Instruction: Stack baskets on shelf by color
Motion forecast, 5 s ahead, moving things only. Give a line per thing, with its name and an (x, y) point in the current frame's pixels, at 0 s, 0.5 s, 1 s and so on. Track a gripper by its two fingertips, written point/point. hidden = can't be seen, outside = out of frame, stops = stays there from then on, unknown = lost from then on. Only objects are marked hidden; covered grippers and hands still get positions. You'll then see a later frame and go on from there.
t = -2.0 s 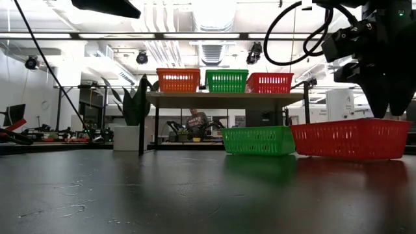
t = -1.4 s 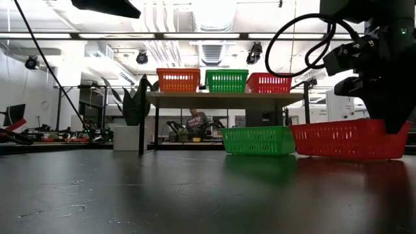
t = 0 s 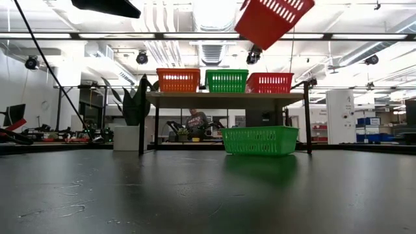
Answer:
red plastic basket: (274, 14) (271, 44) (269, 66) (269, 75) (270, 75) (271, 77) stops
left gripper: (138, 18)/(140, 13) (138, 18)/(140, 13) (138, 18)/(140, 13) (138, 18)/(140, 13) (138, 18)/(140, 13) (138, 18)/(140, 13) (138, 18)/(140, 13) (138, 18)/(140, 13) (139, 18)/(141, 13) (142, 22)/(144, 18) (152, 43)/(154, 38)
right gripper: outside outside (268, 59)/(268, 60) (266, 69)/(267, 71) (269, 69)/(270, 70) (272, 68)/(274, 68) (271, 59)/(274, 60) (269, 39)/(271, 41) (267, 20)/(269, 22) (260, 26)/(263, 30) (276, 18)/(278, 23)

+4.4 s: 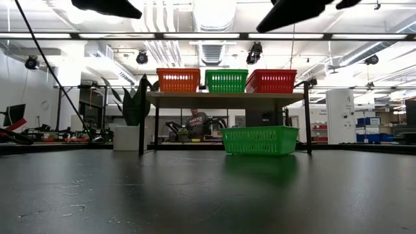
green plastic basket: (259, 140) (259, 140) (259, 140) (259, 140) (260, 140) (262, 140) (266, 135) (265, 103) (235, 41) (209, 22) (216, 39)
left gripper: (140, 18)/(142, 14) (150, 40)/(151, 36) (163, 54)/(166, 49) (164, 53)/(166, 48) (164, 53)/(166, 48) (164, 53)/(166, 48) (164, 50)/(166, 45) (164, 38)/(166, 33) outside (148, 3)/(150, 0) outside
right gripper: (257, 29)/(260, 33) (274, 16)/(275, 20) (286, 30)/(288, 34) (289, 74)/(295, 79) (290, 108)/(299, 115) (288, 127)/(293, 131) (283, 136)/(285, 138) (265, 96)/(266, 98) (229, 19)/(231, 21) (199, 8)/(200, 9) (208, 29)/(208, 31)

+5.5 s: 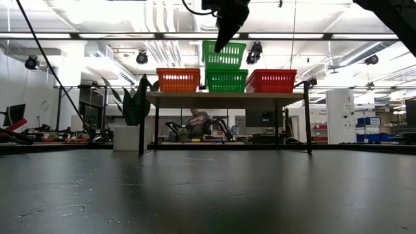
green plastic basket: (223, 56) (224, 60) (224, 64) (224, 68) (224, 72) (224, 72) (224, 74) (225, 76) stops
left gripper: outside outside (145, 3)/(147, 1) (145, 3)/(147, 1) (145, 3)/(147, 1) (145, 3)/(147, 1) (133, 5)/(135, 3) (121, 7)/(123, 5) (109, 9)/(111, 8) (113, 23)/(117, 23) (131, 25)/(135, 25)
right gripper: (216, 51)/(216, 53) (217, 56)/(217, 57) (218, 60)/(218, 62) (218, 64)/(218, 66) (217, 68)/(218, 69) (216, 68)/(217, 69) (215, 58)/(216, 59) (213, 48)/(216, 50) (212, 38)/(215, 40) (231, 50)/(234, 55) (254, 44)/(256, 47)

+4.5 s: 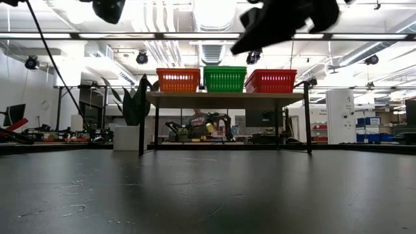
orange plastic basket: hidden hidden hidden hidden hidden hidden hidden hidden (4, 125) (38, 99) (117, 30)
left gripper: (113, 23)/(117, 23) (131, 25)/(135, 25) (133, 35)/(139, 35) outside outside outside outside outside outside outside outside
right gripper: (231, 50)/(234, 55) (254, 44)/(256, 47) (271, 37)/(272, 40) (277, 35)/(277, 39) (278, 35)/(279, 39) (278, 37)/(279, 41) (279, 38)/(279, 42) (279, 39)/(280, 43) stops

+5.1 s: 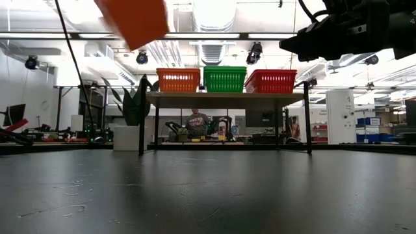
orange plastic basket: (133, 16) (175, 23) (178, 51) (177, 59) (177, 61) (177, 63) (177, 66) (177, 67) (177, 70) (176, 77) (176, 77)
left gripper: outside (173, 14)/(173, 13) (178, 46)/(178, 45) (177, 57)/(177, 56) (176, 60)/(176, 59) (176, 61)/(177, 60) (179, 53)/(180, 51) (195, 47)/(197, 46) (195, 55)/(197, 53) (187, 55)/(188, 53) (148, 60)/(150, 58)

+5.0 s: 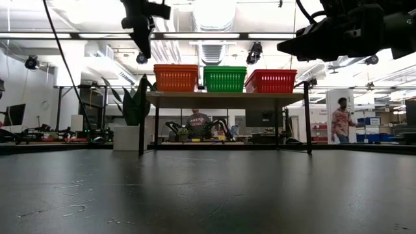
red plastic basket: hidden hidden hidden hidden hidden hidden hidden hidden (376, 101) (307, 49) (265, 18)
right gripper: (277, 45)/(278, 49) (277, 47)/(278, 51) (295, 44)/(310, 50) (314, 42)/(342, 49) (351, 37)/(393, 39) outside outside outside outside outside (280, 8)/(281, 10)

